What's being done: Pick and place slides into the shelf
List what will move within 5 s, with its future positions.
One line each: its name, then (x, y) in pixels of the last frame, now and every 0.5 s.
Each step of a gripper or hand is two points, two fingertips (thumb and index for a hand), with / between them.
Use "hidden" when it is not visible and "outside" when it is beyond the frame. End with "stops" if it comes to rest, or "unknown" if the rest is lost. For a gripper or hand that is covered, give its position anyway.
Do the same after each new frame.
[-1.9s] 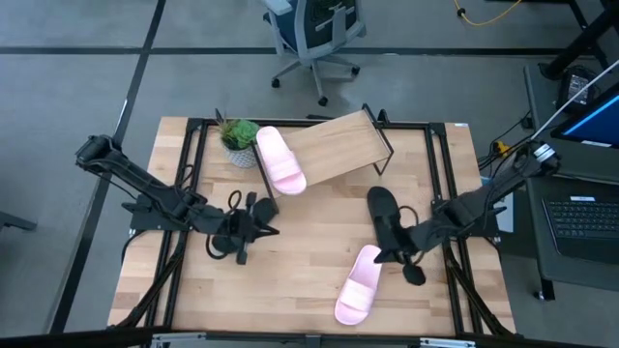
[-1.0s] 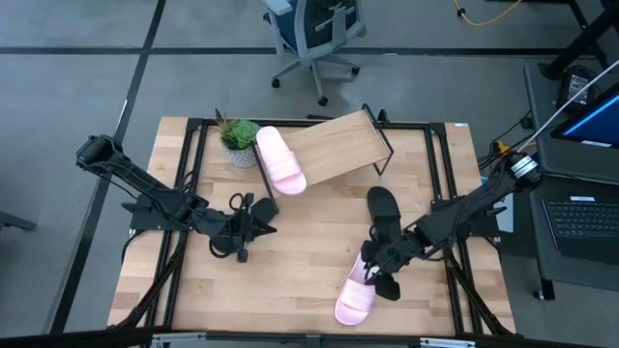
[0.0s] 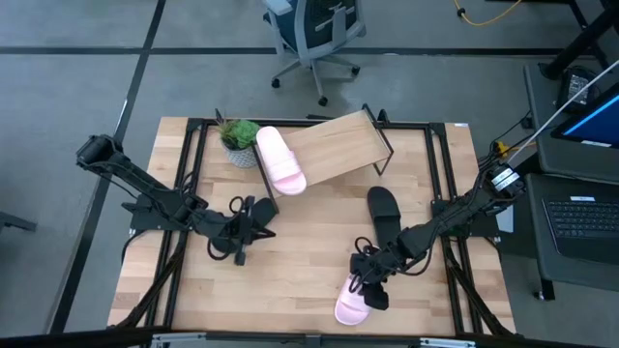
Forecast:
pink slide sandal: (359, 285) (360, 282) (361, 279) (363, 273) (366, 253) (363, 231) (357, 210) (350, 190) (342, 171) (333, 155) (326, 147)
robot's right gripper: (360, 295)/(359, 284) (364, 292)/(364, 291) (365, 292)/(365, 291) (370, 284)/(369, 283) (375, 268)/(374, 267) (370, 244)/(370, 244) (364, 221)/(364, 221) (362, 203)/(361, 202) (353, 187)/(353, 186) (344, 166)/(344, 166) (339, 156)/(338, 156)

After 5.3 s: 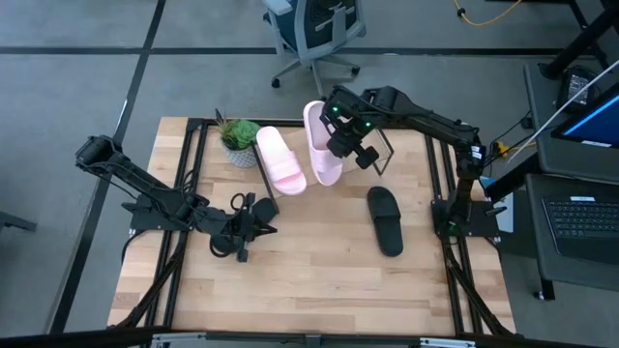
pink slide sandal: (322, 144) (320, 141) (318, 145) (316, 146) (316, 147) (315, 150) (311, 154) (308, 154) (306, 151) (303, 145) (306, 144)
robot's right gripper: (335, 152)/(334, 151) (332, 151)/(331, 151) (331, 155)/(331, 155) (329, 156)/(328, 155) (329, 156)/(329, 155) (327, 158)/(327, 157) (324, 158)/(323, 157) (320, 156)/(319, 154) (316, 153)/(315, 152) stops

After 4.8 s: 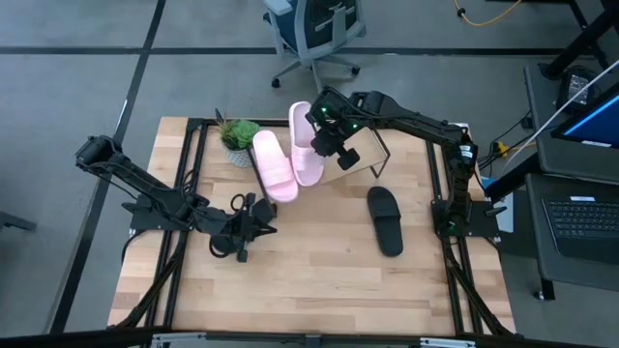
pink slide sandal: (306, 144) (308, 143) (309, 142) (313, 149) (310, 153) (307, 154) (305, 157) (302, 157) stops

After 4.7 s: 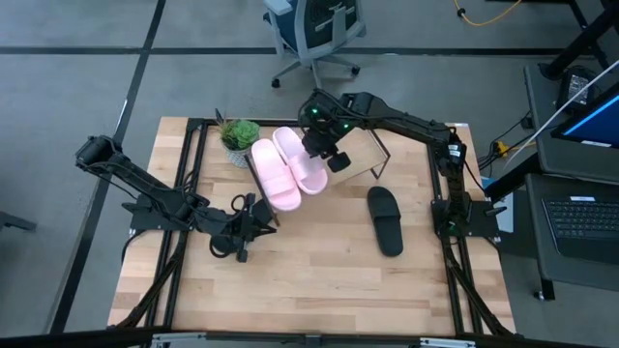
passerby's hand: outside outside outside outside outside (59, 66)/(63, 74) (39, 55)/(38, 66) outside outside outside outside
robot's right gripper: (311, 159)/(307, 152) (314, 150)/(308, 139) (315, 151)/(311, 138) (322, 168)/(320, 157) (318, 185)/(317, 179) (313, 198)/(312, 195) (317, 192)/(317, 188) (318, 180)/(317, 176) (317, 184)/(316, 175) (318, 186)/(316, 177) (316, 180)/(316, 172)

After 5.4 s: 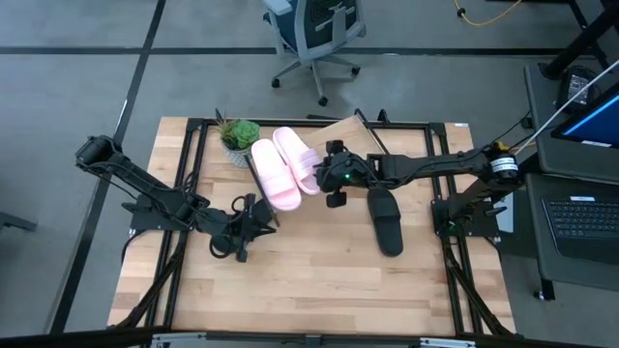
robot's left gripper: (276, 231)/(276, 231) (276, 231)/(276, 231) (276, 231)/(276, 231) (276, 231)/(276, 231) (276, 231)/(276, 231) (276, 230)/(276, 231) (276, 230)/(276, 231) (276, 230)/(276, 231) (276, 230)/(276, 231) (277, 230)/(277, 231) (270, 242)/(270, 242)
robot's right gripper: (314, 174)/(314, 166) (315, 168)/(315, 161) (315, 166)/(315, 163) (314, 168)/(314, 167) (318, 164)/(318, 164) (317, 172)/(317, 172) (315, 182)/(315, 181) (315, 185)/(314, 179) (318, 182)/(317, 169) (324, 184)/(324, 171) (340, 219)/(338, 205)

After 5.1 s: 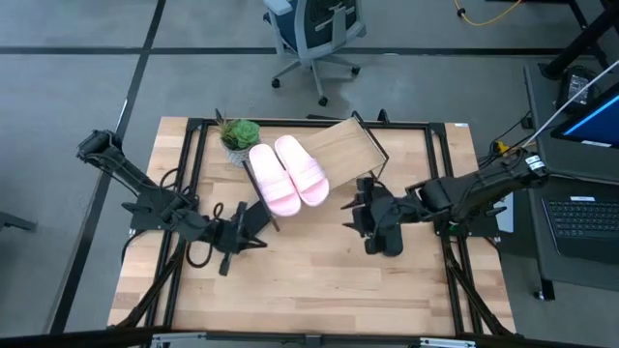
robot's left gripper: (268, 246)/(268, 246) (264, 252)/(264, 252) (264, 251)/(264, 251) (264, 252)/(264, 252) (262, 256)/(262, 256) (255, 248)/(255, 248) (251, 250)/(251, 250) (246, 257)/(246, 257) (238, 254)/(238, 254) stops
robot's right gripper: (344, 225)/(341, 210) (342, 240)/(341, 226) (352, 238)/(351, 223) (359, 235)/(358, 221) (360, 235)/(359, 222) (360, 235)/(359, 222) (357, 225)/(357, 212) (356, 219)/(357, 206) stops

